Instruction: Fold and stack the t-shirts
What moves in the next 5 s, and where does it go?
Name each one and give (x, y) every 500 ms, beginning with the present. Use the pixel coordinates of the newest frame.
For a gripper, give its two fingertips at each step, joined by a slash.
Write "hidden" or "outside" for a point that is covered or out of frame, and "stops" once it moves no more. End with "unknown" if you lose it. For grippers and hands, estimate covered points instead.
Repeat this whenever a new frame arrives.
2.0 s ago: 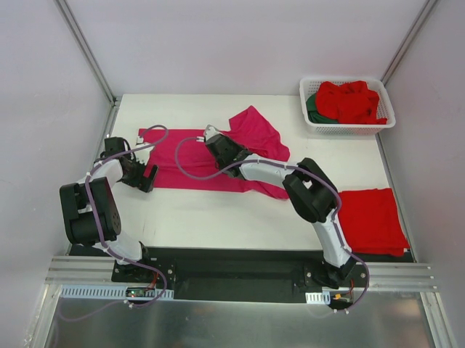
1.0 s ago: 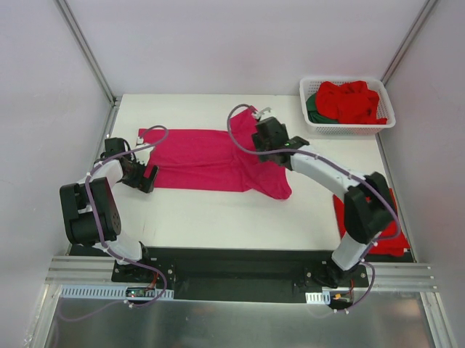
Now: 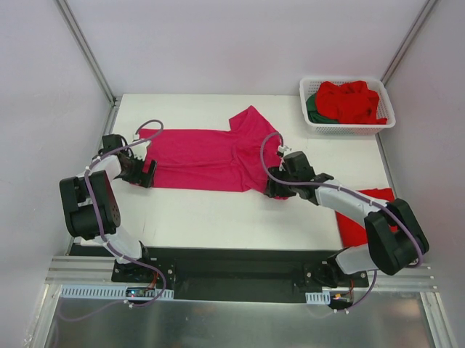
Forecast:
left gripper: (147, 186)/(129, 181) (147, 188)/(129, 182) (147, 188)/(129, 182) (145, 189)/(127, 183) (139, 184)/(134, 183) (142, 190)/(125, 183) (142, 177)/(125, 172) (143, 166)/(125, 163) (148, 168)/(130, 164) (151, 167)/(133, 162) (154, 165)/(136, 160)
right gripper: (268, 195)/(288, 196) (277, 194)/(289, 193) (280, 199)/(288, 196) (282, 195)/(287, 194) (280, 193)/(286, 191) (278, 196)/(286, 193) (267, 185)/(278, 183) (257, 177)/(269, 174) (251, 183)/(262, 180) (245, 189)/(256, 185) (245, 192)/(257, 188)

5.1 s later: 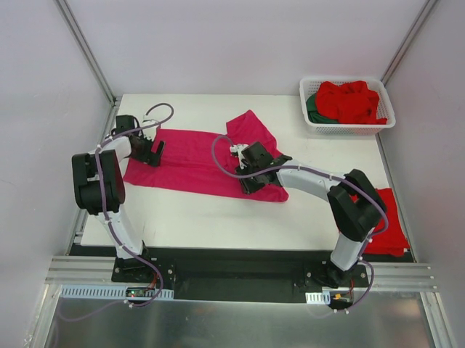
pink t-shirt: (210, 160) (211, 162) (212, 165) (213, 169) (215, 171) (217, 174) (219, 177) (219, 180) (219, 183) (218, 185) (217, 186)
left gripper: (155, 165)/(137, 159) (154, 173)/(137, 167) (154, 179)/(136, 173) (156, 184)/(138, 177) (159, 192)/(140, 186) (159, 195)/(140, 188) (158, 190)/(140, 184) (156, 199)/(137, 192) (155, 203)/(135, 194) (158, 193)/(136, 186) (160, 184)/(137, 178)
right gripper: (246, 193)/(257, 189) (244, 203)/(269, 191) (247, 207)/(273, 195) (249, 213)/(276, 200) (251, 217)/(277, 203) (253, 219)/(280, 205) (256, 222)/(282, 207) (257, 224)/(284, 207) (256, 222)/(283, 206) (251, 214)/(277, 199) (245, 205)/(270, 192)

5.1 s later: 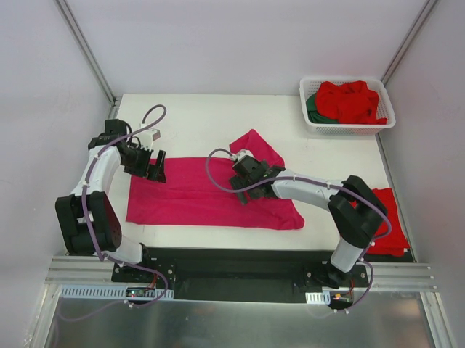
left gripper: (161, 181)/(137, 175) (161, 183)/(138, 177) (162, 185)/(138, 179) (162, 188)/(139, 182) (162, 188)/(139, 182) stops
right gripper: (243, 203)/(268, 190) (246, 198)/(268, 178) (249, 194)/(263, 183) (251, 191)/(260, 188) (251, 190)/(261, 186) (252, 188)/(262, 184) (249, 188)/(261, 181) (244, 187)/(259, 174) (242, 185)/(261, 167) (239, 183)/(260, 163) (232, 189)/(248, 178)

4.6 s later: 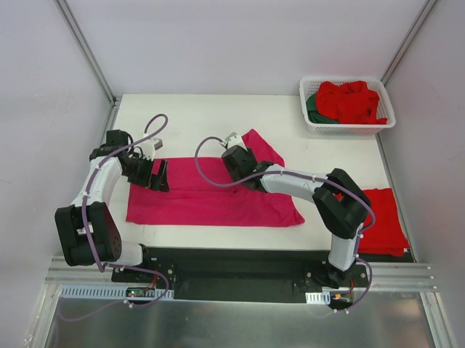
left gripper: (163, 191)/(140, 185) (163, 192)/(140, 186) (164, 193)/(141, 187) (164, 194)/(141, 188) (164, 194)/(141, 188) (164, 194)/(141, 189) (161, 182)/(138, 176) (158, 168)/(134, 163) (158, 169)/(134, 163) (158, 175)/(134, 169) (158, 182)/(135, 175)
right gripper: (238, 183)/(256, 165) (230, 191)/(245, 183) (233, 190)/(240, 186) (233, 189)/(239, 186) (233, 184)/(238, 181) (225, 183)/(251, 163) (233, 167)/(259, 151) (242, 151)/(266, 139) (235, 148)/(259, 139) (242, 155)/(265, 145) (251, 162)/(273, 152)

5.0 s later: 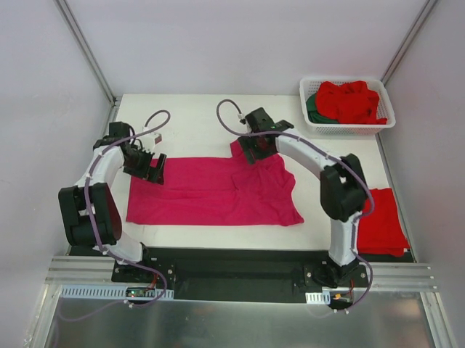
pink t-shirt: (217, 186) (217, 186) (217, 186) (219, 192) (226, 201) (230, 204) (230, 204) (230, 203) (231, 203) (234, 205) (237, 207)
left gripper: (158, 183)/(135, 175) (160, 192)/(140, 183) (161, 197)/(141, 187) (159, 197)/(141, 187) (157, 196)/(140, 186) (159, 195)/(142, 184) (162, 192)/(148, 179) (161, 197)/(148, 185) (161, 202)/(150, 190) (163, 209)/(154, 196) (165, 216)/(157, 202)
right gripper: (251, 163)/(274, 152) (258, 189)/(280, 177) (259, 200)/(282, 187) (260, 206)/(287, 193) (272, 216)/(300, 200) (280, 219)/(307, 201) (280, 220)/(307, 202) (280, 217)/(307, 199) (281, 216)/(308, 198) (283, 217)/(310, 198) (284, 218)/(312, 199)

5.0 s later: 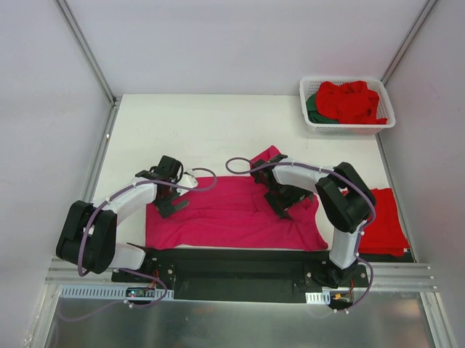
left gripper: (165, 217)/(157, 202) (165, 216)/(157, 202) (166, 214)/(158, 200) (167, 210)/(160, 196) (167, 204)/(158, 190) (171, 204)/(159, 190) (169, 208)/(158, 193) stops
right gripper: (284, 218)/(312, 199) (288, 220)/(314, 200) (291, 221)/(316, 201) (293, 222)/(317, 201) (276, 191)/(298, 178) (258, 162)/(284, 155) (257, 152)/(281, 145) (254, 169)/(277, 160) (254, 164)/(273, 158) (254, 167)/(271, 160) (259, 166)/(266, 162)

